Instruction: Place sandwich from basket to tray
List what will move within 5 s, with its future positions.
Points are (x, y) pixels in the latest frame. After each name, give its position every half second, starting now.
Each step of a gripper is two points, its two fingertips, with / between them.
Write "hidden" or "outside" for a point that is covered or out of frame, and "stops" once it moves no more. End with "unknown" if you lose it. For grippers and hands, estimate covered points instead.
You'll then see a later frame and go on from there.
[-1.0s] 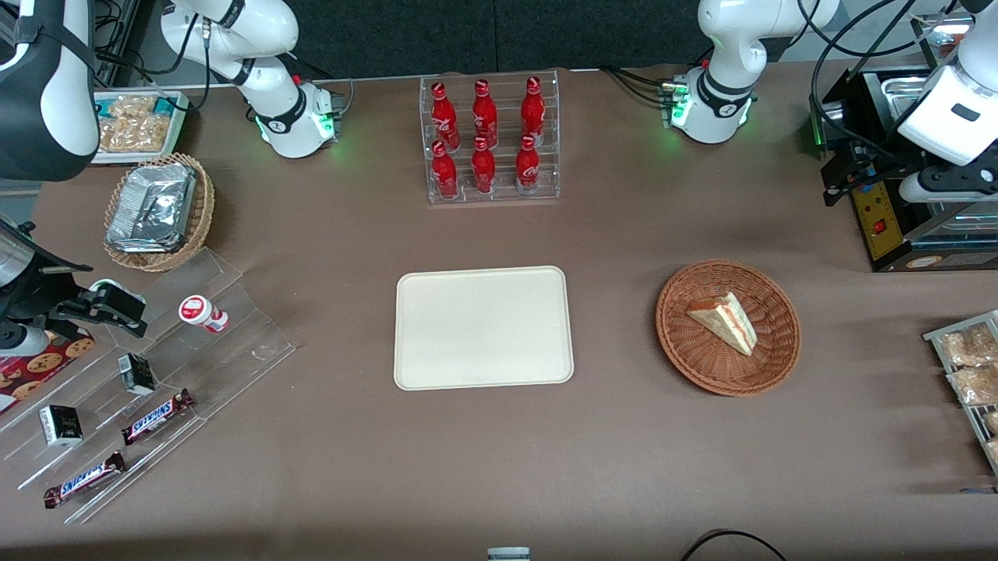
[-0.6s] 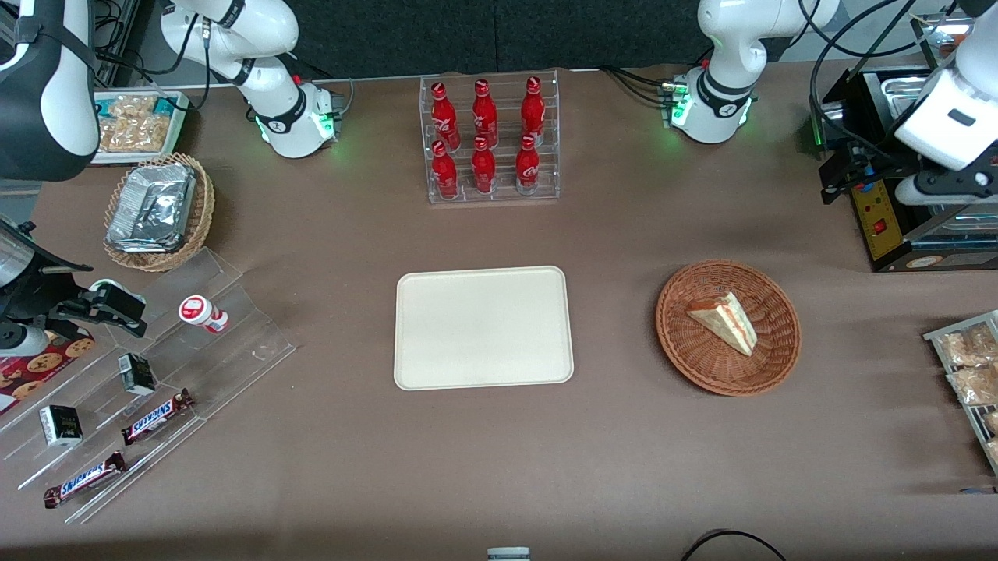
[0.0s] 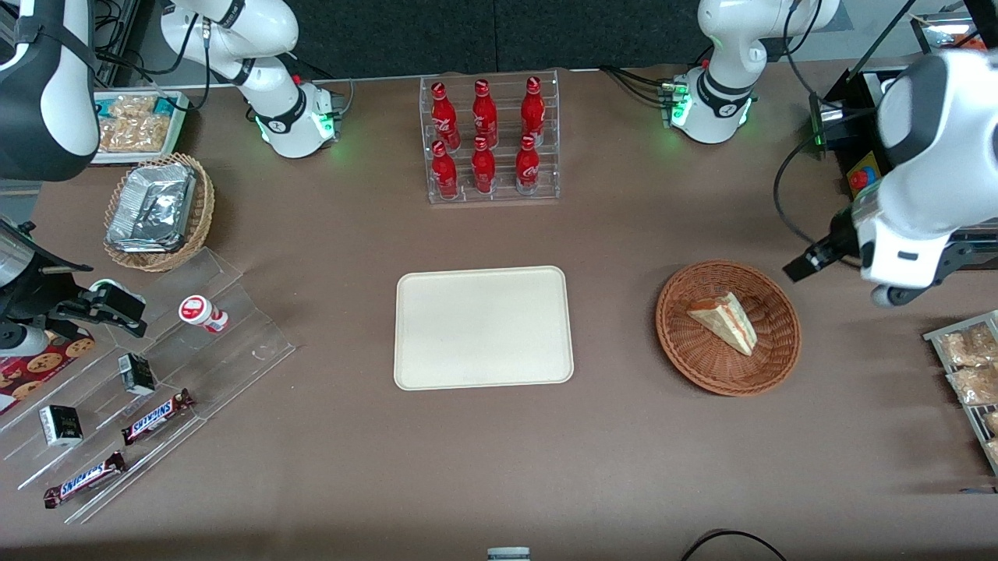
triangular sandwich: (725, 321) (725, 321) (725, 321) (725, 321) (725, 321) (722, 320) (710, 319) (629, 316) (548, 314) (498, 323) (490, 329)
gripper: (789, 273)/(832, 242) (757, 297)/(790, 264) (737, 309)/(765, 277) (720, 319)/(744, 288) (709, 324)/(732, 296) (719, 317)/(727, 308) (703, 305)/(710, 299) (596, 281)/(604, 276) (532, 281)/(541, 278) (494, 293)/(505, 294) (487, 308)/(496, 308)

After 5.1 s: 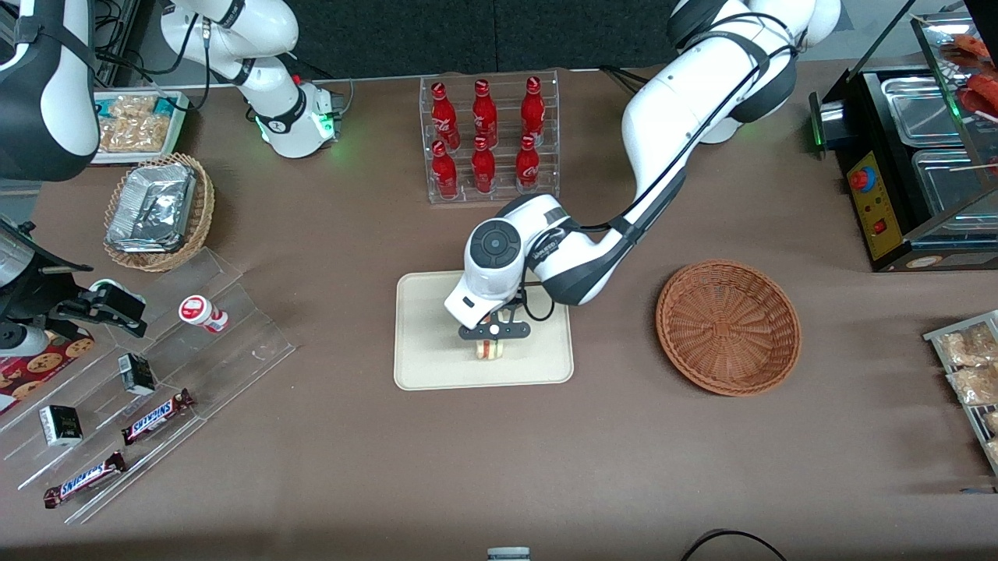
gripper: (487, 311)/(496, 310) (486, 311)/(496, 310) (478, 315)/(508, 313) (489, 336)/(532, 329) (571, 346)/(619, 339) (655, 320)/(703, 316) (733, 288)/(784, 287) (783, 226)/(845, 222) (803, 213)/(868, 209) (801, 216)/(867, 214) (809, 225)/(874, 224)

